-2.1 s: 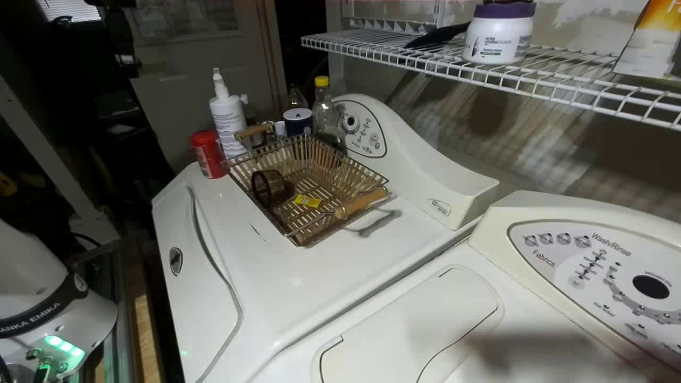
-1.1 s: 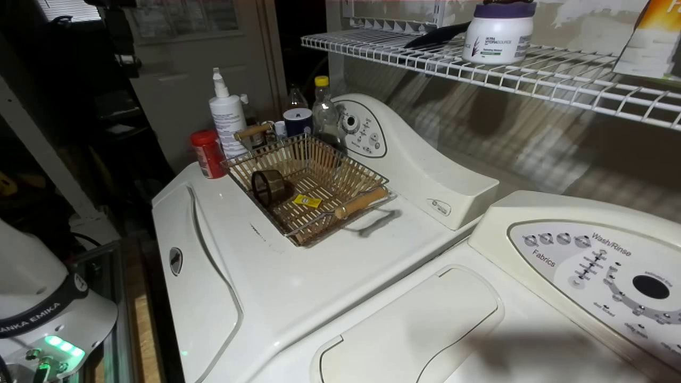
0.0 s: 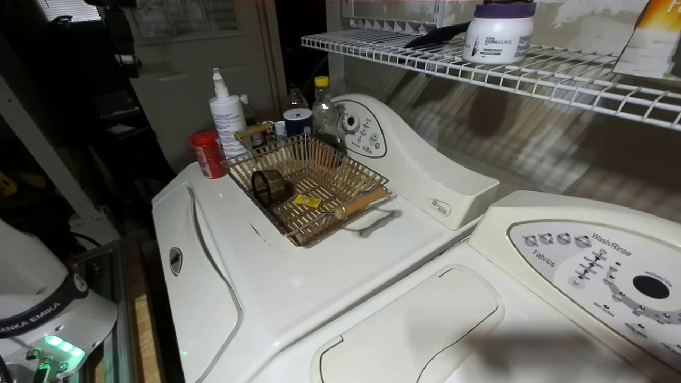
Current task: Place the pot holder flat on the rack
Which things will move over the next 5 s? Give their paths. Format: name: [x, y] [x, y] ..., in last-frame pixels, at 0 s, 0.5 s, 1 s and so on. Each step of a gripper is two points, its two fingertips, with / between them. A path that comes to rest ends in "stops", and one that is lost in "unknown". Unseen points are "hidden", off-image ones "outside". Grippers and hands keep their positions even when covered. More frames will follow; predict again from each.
gripper: [133, 77]/[133, 74] [133, 77]/[133, 74] [133, 77]/[133, 74] [133, 77]/[133, 74] [146, 74]/[143, 71] [157, 75]/[152, 71] [177, 46]/[171, 51] outside/[217, 2] outside outside outside

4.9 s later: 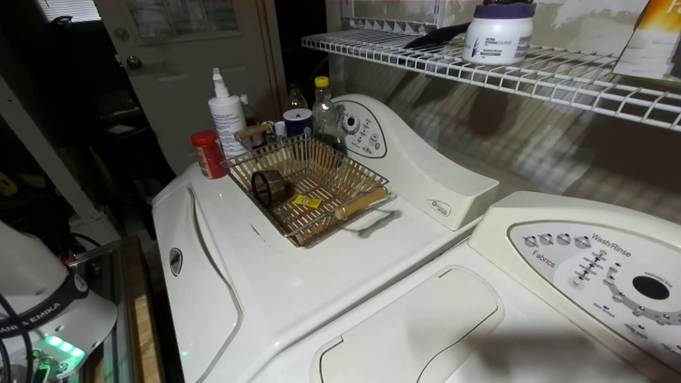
gripper: outside outside outside outside outside outside [425, 6]/[395, 0] [434, 24]/[406, 17] [442, 35]/[414, 27] [442, 39]/[422, 32] [435, 36]/[430, 34]

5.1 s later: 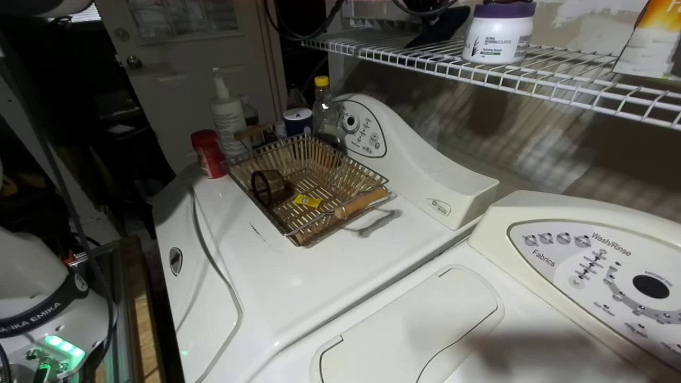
dark pot holder: [441, 28] [432, 16] [422, 8] [411, 2] [412, 7] [413, 11] [419, 15] [431, 20] [436, 30] [436, 36] [434, 39]
gripper: [433, 32]/[430, 31] [426, 5]/[423, 4] outside outside outside outside [423, 4]/[421, 2] [435, 16]/[433, 15] [444, 29]/[438, 26] [445, 20]/[427, 13] [432, 3]/outside

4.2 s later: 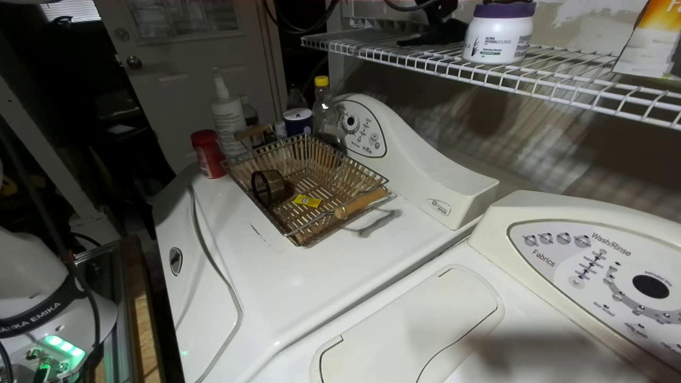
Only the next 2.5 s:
gripper: [446, 30]/[436, 24] [442, 12]/[419, 4] outside outside outside outside

